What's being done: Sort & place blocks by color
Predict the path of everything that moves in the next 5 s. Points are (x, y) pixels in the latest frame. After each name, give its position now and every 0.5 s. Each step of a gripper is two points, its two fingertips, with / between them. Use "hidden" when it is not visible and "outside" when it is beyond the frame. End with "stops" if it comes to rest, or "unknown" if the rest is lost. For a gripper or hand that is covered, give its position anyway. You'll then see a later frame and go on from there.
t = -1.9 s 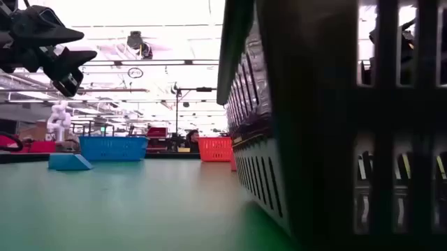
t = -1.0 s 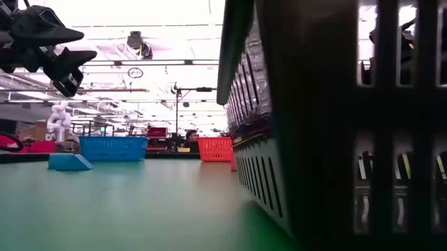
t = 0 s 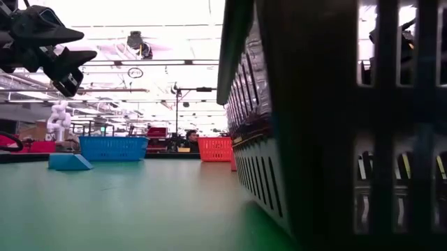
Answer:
blue wedge block: (74, 162) (74, 162) (74, 162) (74, 162) (74, 162) (74, 162) (74, 162) (74, 162) (74, 162) (99, 125) (126, 103)
robot's left gripper: (94, 54)/(81, 37) (94, 54)/(81, 37) (95, 54)/(82, 38) (97, 52)/(84, 37) (101, 43)/(89, 27) (101, 88)/(91, 73) (96, 127)/(88, 119) (88, 150)/(74, 150) (77, 171)/(72, 175) (117, 114)/(115, 110) (121, 109)/(127, 110)

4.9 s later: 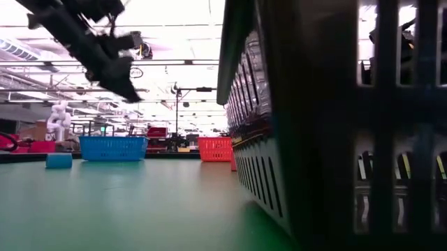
blue wedge block: (131, 97) (103, 126) hidden hidden hidden hidden hidden hidden hidden hidden hidden
robot's left gripper: (133, 101)/(138, 101) (103, 127)/(109, 128) (107, 130)/(121, 132) (128, 124)/(136, 124) (171, 94)/(173, 89) (170, 70)/(165, 59) (172, 10)/outside (180, 18)/(175, 0) (184, 21)/(179, 4) (186, 24)/(182, 8) (186, 25)/(182, 10)
robot's right gripper: (323, 101)/(327, 99) (322, 104)/(326, 96) (320, 82)/(320, 90) (322, 51)/(315, 71) (281, 21)/(285, 38) (301, 101)/(316, 105) (336, 140)/(349, 137) (330, 152)/(342, 151) (329, 161)/(342, 162) (329, 164)/(334, 165) (273, 89)/(275, 96)

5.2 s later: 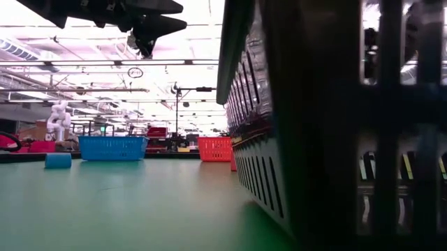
robot's left gripper: (186, 24)/(182, 10) (186, 26)/(183, 11) (184, 33)/(181, 19) (134, 82)/(128, 67) outside outside outside outside outside outside outside
robot's right gripper: (261, 94)/(263, 100) (234, 112)/(238, 117) (235, 109)/(243, 117) (264, 89)/(269, 101) (269, 82)/(272, 95) (266, 77)/(269, 90) stops

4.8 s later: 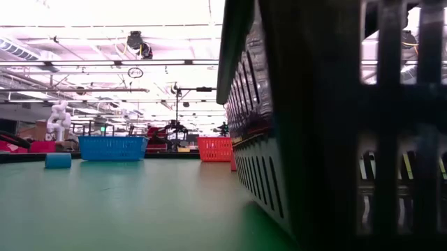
green block: hidden hidden (183, 5) hidden hidden hidden hidden hidden (373, 12) hidden hidden
robot's left gripper: outside outside outside outside outside outside outside outside outside (232, 17)/outside (223, 34)/(239, 16)
robot's right gripper: (266, 77)/(269, 91) (266, 77)/(269, 91) (258, 62)/(263, 81) outside/(246, 25) outside outside outside (285, 21)/(286, 38) outside outside outside

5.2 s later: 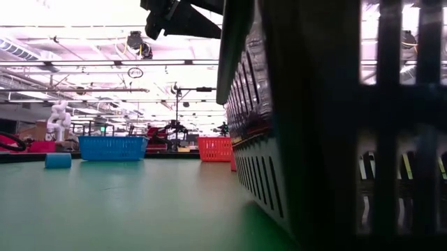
red block: hidden hidden hidden hidden hidden hidden hidden hidden (391, 63) (425, 176) (426, 184)
robot's left gripper: (223, 34)/(239, 16) (217, 48)/(230, 35) (200, 72)/(211, 64) (193, 77)/(202, 72) (164, 45)/(171, 36) (143, 27)/(148, 17) (142, 30)/(147, 20) (142, 30)/(148, 19) (139, 32)/(145, 18) (81, 84)/(88, 72) (60, 117)/(29, 121)
robot's right gripper: outside (372, 13)/(373, 61) (306, 117)/(309, 123) (280, 154)/(291, 154) (276, 172)/(284, 167) (275, 170)/(280, 169) (263, 70)/(262, 81) outside/(294, 19) outside/(352, 35) outside/(352, 75) outside/(340, 57)

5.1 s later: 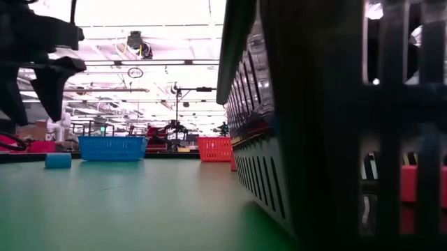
blue rounded block: (59, 161) (59, 161) (59, 161) (75, 161) (98, 161) (98, 161) (98, 161) (100, 158) (117, 133) (144, 96) (125, 113)
robot's left gripper: (59, 122)/(26, 126) (67, 138)/(71, 140) (50, 165)/(55, 173) (74, 149)/(76, 150) (117, 104)/(117, 104) (100, 125)/(110, 124) (86, 155)/(111, 155) (91, 164)/(104, 166) (119, 135)/(131, 134) (142, 99)/(152, 98) (119, 115)/(128, 117)
robot's right gripper: outside/(333, 60) outside/(320, 73) (430, 4)/(345, 105) (430, 6)/(345, 106) outside/(300, 86) (341, 7)/(300, 93) outside/(313, 93) (367, 16)/(317, 105) (314, 11)/(289, 92) (260, 14)/(250, 60) (257, 92)/(264, 108)

